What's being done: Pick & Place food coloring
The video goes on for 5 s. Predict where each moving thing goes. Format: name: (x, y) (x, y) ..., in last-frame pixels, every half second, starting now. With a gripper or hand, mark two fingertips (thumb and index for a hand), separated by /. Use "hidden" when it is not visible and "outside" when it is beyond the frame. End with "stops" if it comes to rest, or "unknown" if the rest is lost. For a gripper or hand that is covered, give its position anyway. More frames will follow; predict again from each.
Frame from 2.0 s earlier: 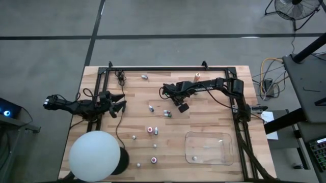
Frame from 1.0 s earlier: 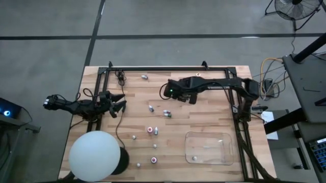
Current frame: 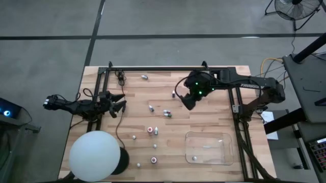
small food coloring bottle with white cap: hidden hidden hidden hidden (208, 147) (210, 150) (207, 157) (212, 158) (212, 159) (208, 161) (207, 160)
right gripper: (198, 99)/(201, 97) (204, 112)/(207, 110) (210, 125)/(213, 123) (210, 138)/(213, 136) (206, 149)/(210, 148) (208, 152)/(212, 151) (206, 159)/(210, 158) (211, 160)/(214, 159) (210, 161)/(214, 160) (206, 163)/(210, 162) (205, 162)/(209, 162)

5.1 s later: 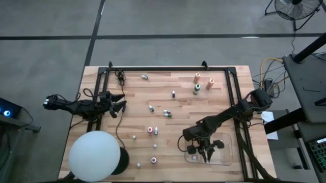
right gripper: (205, 162)/(209, 162) (206, 161)/(210, 160) (208, 161)/(212, 160) (206, 162)/(210, 161) (207, 161)/(211, 160) (209, 154)/(213, 153) (212, 142)/(217, 140) (213, 133)/(218, 131) (206, 121)/(211, 118) (188, 97)/(193, 95) (177, 81)/(182, 79)

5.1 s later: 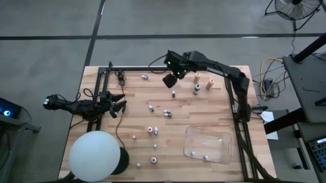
right gripper: (175, 78)/(180, 76) (168, 79)/(174, 78) (168, 84)/(175, 84) (170, 88)/(176, 88) (169, 90)/(176, 91) (169, 93)/(176, 93) (170, 93)/(177, 93) (171, 92)/(178, 92) stops
human hand: outside outside (171, 182)/(182, 168) (167, 179)/(179, 164) (165, 179)/(177, 164) (164, 178)/(176, 163) (165, 176)/(177, 162) (166, 175)/(178, 161) (168, 172)/(182, 159) stops

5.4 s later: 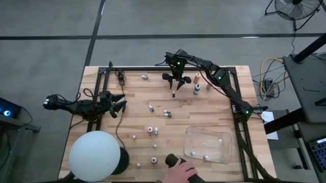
right gripper: (171, 89)/(177, 90) (170, 89)/(176, 90) (171, 90)/(177, 91) (173, 88)/(178, 89) (175, 85)/(179, 84) (171, 86)/(177, 86) (169, 88)/(176, 89) (169, 90)/(176, 90) (170, 92)/(176, 92) stops
human hand: (168, 172)/(180, 159) (168, 170)/(181, 157) (169, 169)/(181, 157) (170, 171)/(182, 158) (172, 174)/(184, 160) (182, 179)/(191, 172) (187, 182)/(195, 179) (186, 182)/(194, 178) stops

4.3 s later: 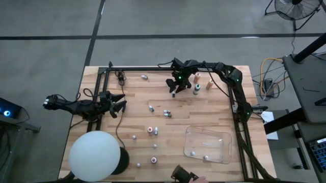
small dark food coloring bottle with white cap: (174, 94) (174, 94) (174, 94) (174, 94) (174, 94) (174, 94) (174, 94) (176, 88) hidden hidden hidden
right gripper: (170, 93)/(176, 93) (169, 93)/(175, 93) (169, 92)/(175, 93) (169, 92)/(175, 93) (170, 93)/(175, 93) (171, 93)/(175, 93) (171, 93)/(175, 93) (174, 86)/(178, 86) (182, 91)/(185, 92) (192, 102)/(194, 105) (200, 121)/(201, 124)

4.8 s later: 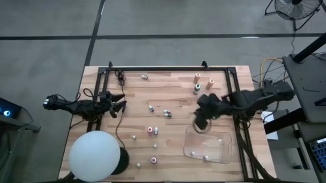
small dark food coloring bottle with white cap: hidden hidden (198, 140) (197, 145) (196, 149) (196, 153) stops
right gripper: (201, 117)/(202, 120) (198, 130)/(199, 133) (196, 138)/(197, 142) (195, 143)/(196, 146) (194, 147)/(195, 151) (194, 151)/(195, 154) (194, 151)/(195, 155) (194, 152)/(196, 155) (194, 152)/(196, 155) (194, 151)/(196, 155) (193, 145)/(196, 152)

